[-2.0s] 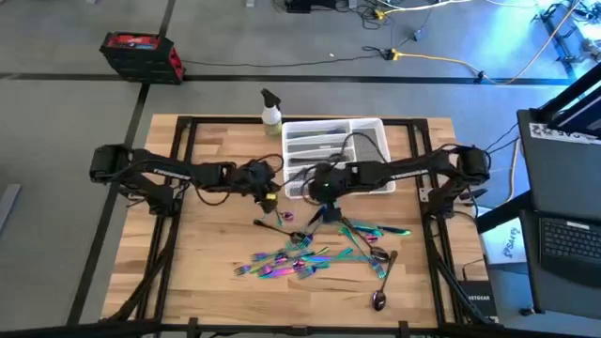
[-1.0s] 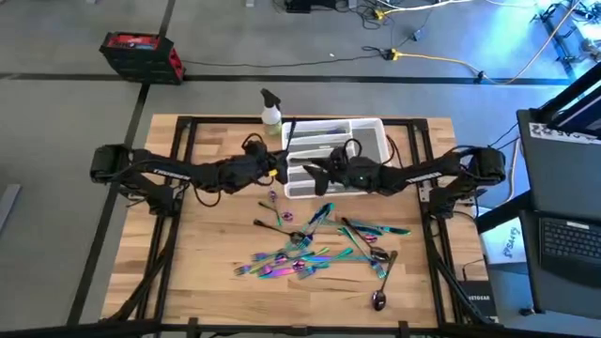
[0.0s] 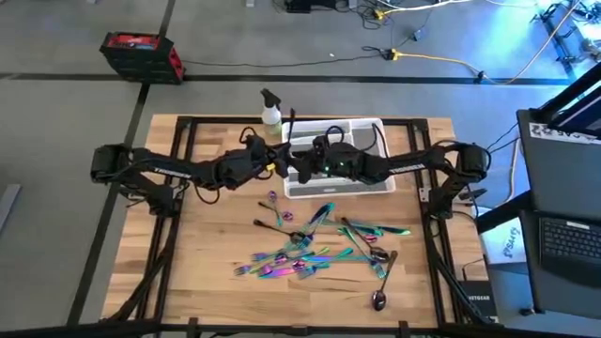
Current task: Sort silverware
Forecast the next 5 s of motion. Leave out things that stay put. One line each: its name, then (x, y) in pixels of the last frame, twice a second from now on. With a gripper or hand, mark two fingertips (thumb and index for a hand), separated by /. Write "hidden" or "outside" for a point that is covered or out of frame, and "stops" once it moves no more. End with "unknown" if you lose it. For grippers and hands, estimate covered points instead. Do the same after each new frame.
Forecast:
black spoon: (289, 136) (288, 135) (287, 134) (287, 134) (290, 129) (297, 126) (311, 137) (319, 155) (317, 160) stops
left gripper: (290, 146)/(288, 142) (290, 144)/(288, 140) (290, 142)/(289, 138) (291, 141)/(289, 137) (293, 142)/(290, 137) (295, 149)/(289, 139) (293, 168)/(288, 154) (288, 190)/(287, 174) (287, 196)/(287, 180) stops
right gripper: (285, 160)/(292, 152) (285, 158)/(291, 150) (285, 155)/(291, 148) (287, 151)/(292, 145) (292, 144)/(295, 140) (301, 139)/(304, 135) (318, 145)/(320, 141) (328, 157)/(330, 153) stops
passer-by's hand: outside outside outside outside outside outside outside outside outside (57, 37)/(50, 43) (44, 81)/(37, 88)

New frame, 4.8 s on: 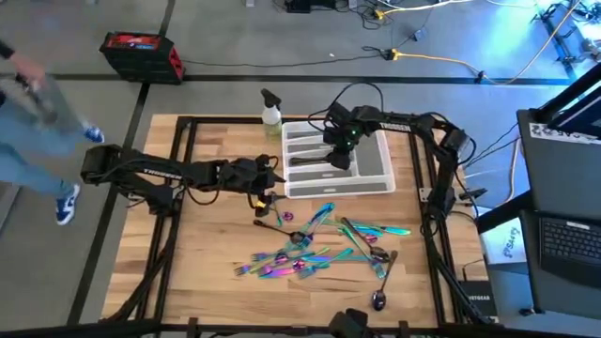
left gripper: (287, 197)/(286, 181) (287, 197)/(286, 181) (286, 196)/(285, 180) (284, 197)/(283, 181) (280, 198)/(280, 183) (280, 198)/(280, 183) (281, 198)/(280, 183) (281, 201)/(280, 186) (282, 207)/(281, 192) (279, 211)/(280, 196) (275, 214)/(277, 200)
right gripper: (325, 160)/(326, 155) (326, 160)/(326, 154) (323, 160)/(323, 151) (319, 157)/(318, 146) (319, 156)/(318, 144) (319, 151)/(322, 142) (322, 142)/(326, 134) (333, 150)/(336, 142) (338, 166)/(340, 156) (333, 173)/(334, 162) (330, 172)/(332, 161)

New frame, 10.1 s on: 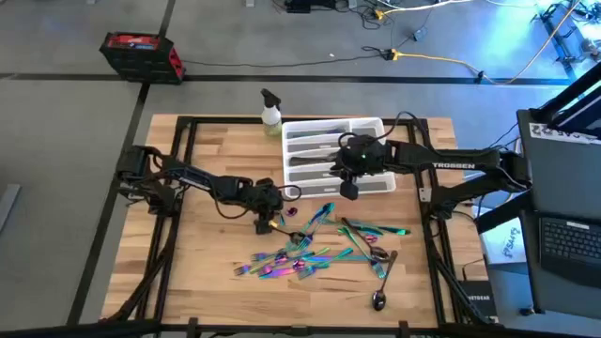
right gripper: (329, 173)/(332, 161) (329, 173)/(332, 161) (329, 173)/(332, 161) (329, 173)/(332, 161) (329, 173)/(332, 161) (331, 169)/(334, 158) (329, 178)/(331, 168) (323, 188)/(325, 178) stops

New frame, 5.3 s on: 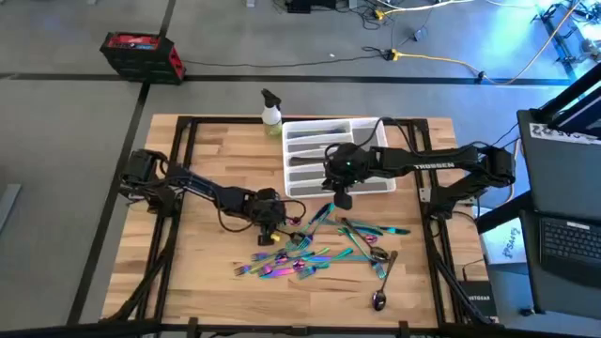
small iridescent spoon with gold-green handle: (282, 219) (283, 219) (293, 213) (306, 175) (318, 169) (315, 174) stops
left gripper: (281, 221)/(282, 217) (282, 221)/(283, 217) (291, 215)/(292, 211) (303, 177)/(304, 173) (316, 171)/(317, 166) (316, 176)/(316, 167) (314, 182)/(315, 172) (304, 194)/(306, 184) (294, 205)/(298, 196) (285, 217)/(290, 207) (283, 215)/(287, 208)
right gripper: (321, 188)/(323, 178) (322, 188)/(324, 178) (335, 167)/(337, 158) (353, 151)/(355, 145) stops

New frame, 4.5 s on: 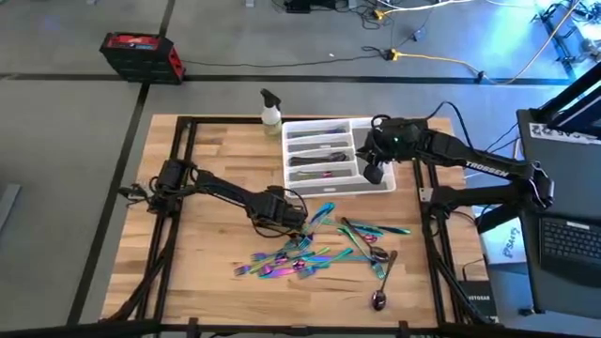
left gripper: (285, 217)/(290, 207) (283, 215)/(287, 208) (281, 213)/(285, 208) (281, 212)/(285, 208) (284, 207)/(287, 202) (274, 204)/(283, 198) (267, 208)/(278, 202) (267, 215)/(278, 209) (268, 217)/(279, 211) (269, 217)/(280, 211) (266, 213)/(275, 208)
right gripper: (355, 155)/(357, 148) (353, 155)/(355, 148) (351, 155)/(354, 148) (348, 152)/(350, 146) (348, 152)/(350, 146) (345, 156)/(347, 150) (336, 159)/(338, 153) (331, 159)/(332, 154) stops

